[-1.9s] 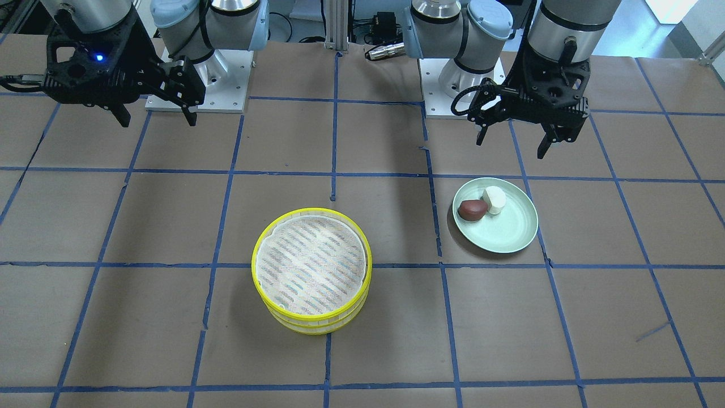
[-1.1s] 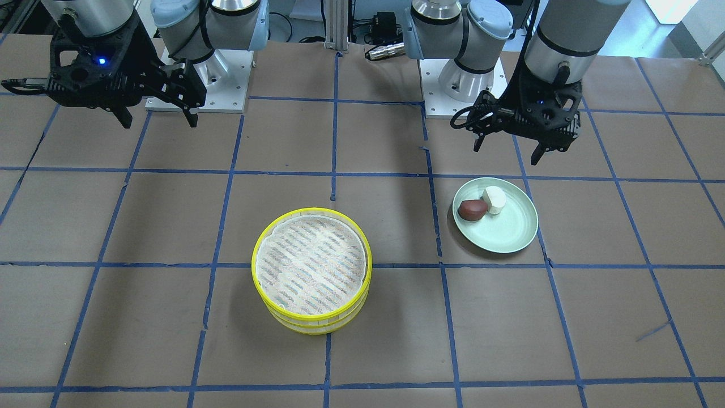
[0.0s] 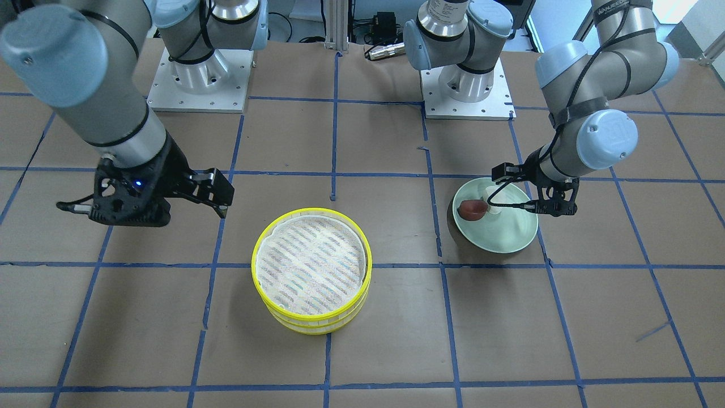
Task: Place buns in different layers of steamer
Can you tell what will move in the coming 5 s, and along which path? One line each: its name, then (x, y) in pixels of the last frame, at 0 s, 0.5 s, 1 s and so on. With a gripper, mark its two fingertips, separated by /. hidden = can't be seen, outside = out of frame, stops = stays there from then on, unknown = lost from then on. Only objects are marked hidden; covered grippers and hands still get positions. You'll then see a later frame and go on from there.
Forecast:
yellow-rimmed steamer layer: (312, 266) (310, 269) (308, 272) (286, 271) (237, 267) (188, 264) (164, 261) (159, 261) (159, 261) (202, 262) (262, 265)
white bun: (495, 199) (495, 199) (495, 199) (494, 203) (490, 210) (486, 217) (432, 237) (338, 267) (337, 291) hidden hidden
robot's left gripper: (536, 182)/(498, 181) (527, 184)/(491, 183) (517, 186)/(485, 185) (509, 190)/(480, 188) (503, 197)/(498, 196) (510, 205)/(506, 205) (417, 229)/(414, 228) (331, 260)/(328, 260) (332, 264)/(316, 263) (393, 269)/(348, 264) (481, 231)/(438, 229)
robot's right gripper: (228, 218)/(176, 216) (259, 255)/(214, 248) (265, 263)/(239, 259) (252, 260)/(249, 259) (216, 250)/(212, 250) (131, 262)/(126, 262) (97, 265)/(92, 266) (102, 263)/(97, 263) (104, 262)/(99, 263) (112, 260)/(108, 260) (195, 254)/(190, 253)

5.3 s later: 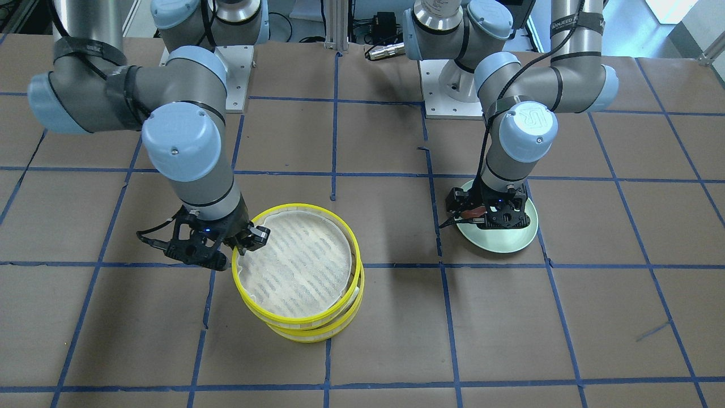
brown bun: (472, 210) (472, 210) (472, 210) (472, 210) (476, 214) (480, 220) (453, 236) (404, 261) (355, 285) (341, 292) (341, 292)
robot's left gripper: (496, 216)/(456, 217) (502, 210)/(464, 213) (497, 209)/(464, 211) (482, 215)/(472, 215) (494, 225)/(489, 225) (503, 220)/(498, 220) (458, 225)/(455, 225) (364, 241)/(361, 242) (334, 265)/(319, 271) (367, 264)/(326, 273) (462, 248)/(415, 244)
robot's right gripper: (239, 250)/(235, 249) (256, 250)/(252, 249) (255, 255)/(252, 254) (255, 256)/(251, 255) (253, 256)/(249, 254) (260, 257)/(243, 253) (232, 249)/(205, 243) (199, 172)/(165, 169) (199, 133)/(148, 136) stops

